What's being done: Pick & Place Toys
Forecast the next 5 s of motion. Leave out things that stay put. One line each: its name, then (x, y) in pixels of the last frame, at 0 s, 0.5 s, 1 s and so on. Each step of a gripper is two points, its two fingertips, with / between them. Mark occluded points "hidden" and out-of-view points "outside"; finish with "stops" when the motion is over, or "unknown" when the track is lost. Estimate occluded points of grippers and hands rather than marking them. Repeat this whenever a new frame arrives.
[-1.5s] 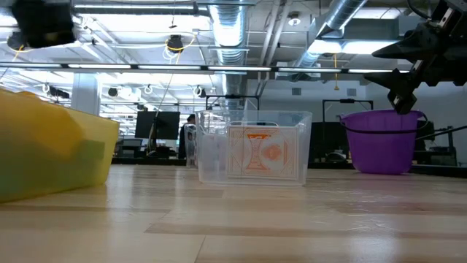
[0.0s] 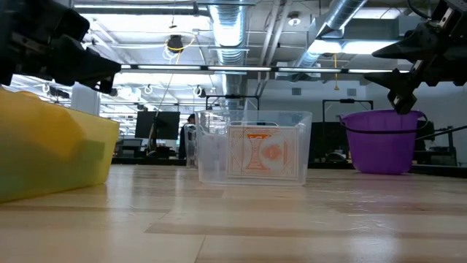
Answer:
robot's left gripper: (120, 68)/(120, 68) (108, 71)/(108, 71) (113, 72)/(113, 72) (116, 63)/(116, 63) stops

